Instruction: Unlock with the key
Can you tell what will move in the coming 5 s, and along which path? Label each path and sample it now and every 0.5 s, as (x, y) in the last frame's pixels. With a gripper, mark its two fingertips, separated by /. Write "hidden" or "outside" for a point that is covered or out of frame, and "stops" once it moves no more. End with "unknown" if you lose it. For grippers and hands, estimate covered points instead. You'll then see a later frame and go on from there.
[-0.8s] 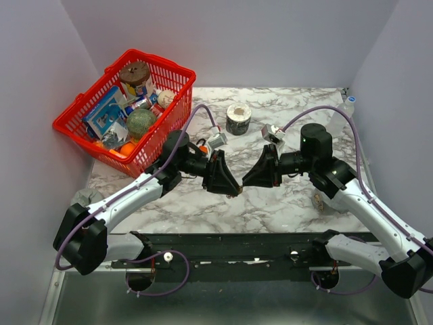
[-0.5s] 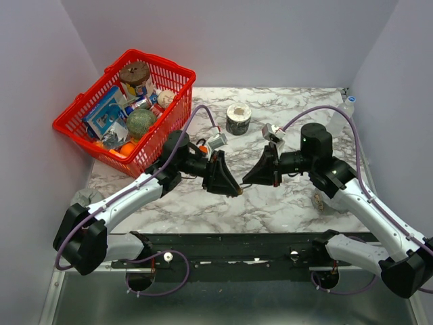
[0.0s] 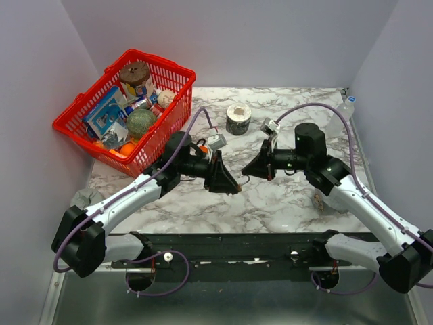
small brass padlock with key: (241, 186) (242, 186) (239, 185) (239, 185) (236, 186) (233, 183) hidden hidden hidden hidden (218, 157)
robot's left gripper: (238, 185)/(239, 190) (239, 186)/(240, 192) (238, 184)/(240, 190) (237, 184)/(239, 189) (235, 185)/(238, 191) (232, 181)/(236, 187) (223, 163)/(231, 166) (218, 159)/(226, 162) (215, 159)/(221, 162) (213, 154)/(226, 161) (215, 144)/(232, 154)
robot's right gripper: (242, 171)/(242, 171) (243, 165)/(243, 165) (242, 172)/(246, 167) (240, 173)/(242, 171) (238, 173)/(238, 173) (234, 174)/(241, 172) (256, 160)/(268, 157) (268, 165)/(282, 160) stops

